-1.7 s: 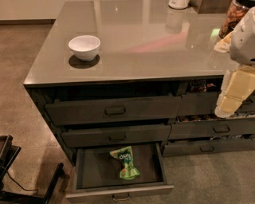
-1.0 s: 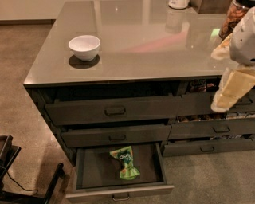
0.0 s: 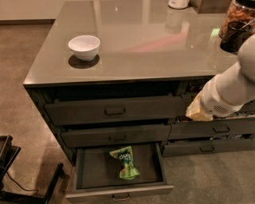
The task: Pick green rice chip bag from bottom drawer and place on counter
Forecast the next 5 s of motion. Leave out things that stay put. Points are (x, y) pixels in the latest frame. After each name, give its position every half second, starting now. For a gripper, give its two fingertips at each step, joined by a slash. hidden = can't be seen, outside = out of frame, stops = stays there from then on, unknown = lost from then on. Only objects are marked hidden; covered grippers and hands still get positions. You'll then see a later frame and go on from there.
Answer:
robot gripper with yellow fingers: (188, 116)/(191, 106) (186, 117)/(189, 109) (185, 118)/(187, 111) (174, 130)/(176, 124) (163, 144)/(165, 139) (163, 146)/(165, 142) (159, 151)/(161, 146) (152, 156)/(154, 152) (146, 160)/(148, 157) (143, 162)/(145, 159) (137, 163)/(139, 159)

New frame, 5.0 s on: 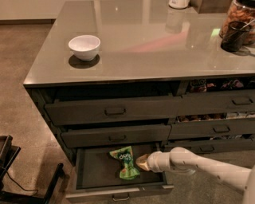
robot gripper with yellow fingers: (137, 163)/(139, 159) (132, 166)/(136, 159) (127, 168)/(134, 159) (123, 170)/(132, 158) (122, 170)/(132, 158) (121, 170)/(132, 157) (121, 170)/(132, 157) (120, 170)/(133, 157) (120, 169)/(132, 158) (121, 169)/(130, 160) (122, 168)/(129, 161)

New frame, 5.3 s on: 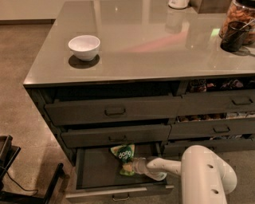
green rice chip bag: (125, 158) (125, 159) (124, 160) (124, 161) (122, 164) (122, 164) (120, 162) (118, 162) (118, 163) stops
robot gripper with yellow fingers: (123, 167)/(128, 162) (124, 168)/(128, 163) (124, 168)/(127, 163) (125, 170)/(127, 165) (124, 172)/(126, 167) (124, 172)/(125, 167) (124, 170)/(125, 165) (124, 167)/(125, 162) (126, 167)/(126, 161) (125, 169)/(126, 162) (126, 170)/(126, 163)

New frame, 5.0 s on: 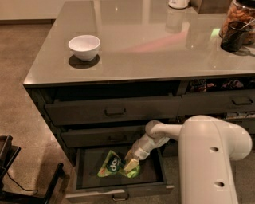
green rice chip bag: (118, 165) (117, 163) (118, 160) (119, 157) (121, 149) (123, 142) (128, 134) (132, 121) (133, 108) (133, 107) (133, 96)
robot gripper with yellow fingers: (126, 170)/(126, 163) (125, 166)/(125, 159) (125, 164)/(125, 156) (127, 160)/(126, 152) (130, 154)/(129, 145) (133, 147)/(132, 139) (138, 137)/(137, 128) (142, 123)/(141, 113) (145, 110)/(144, 99) (145, 109)/(144, 98) (146, 97)/(145, 85)

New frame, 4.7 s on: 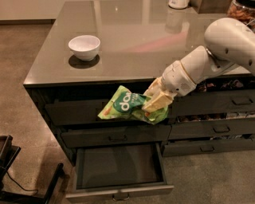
green rice chip bag: (133, 107) (134, 90) (134, 80) (133, 73) (134, 64) (137, 55) (141, 50) (141, 48) stops
robot gripper with yellow fingers: (145, 109)/(145, 98) (147, 91)/(146, 78) (148, 80)/(147, 67) (147, 73)/(146, 60) (144, 64)/(144, 52) (144, 55)/(145, 44) (147, 51)/(148, 41) (147, 50)/(149, 41) (149, 53)/(151, 44) (150, 54)/(153, 46) (151, 55)/(153, 46)

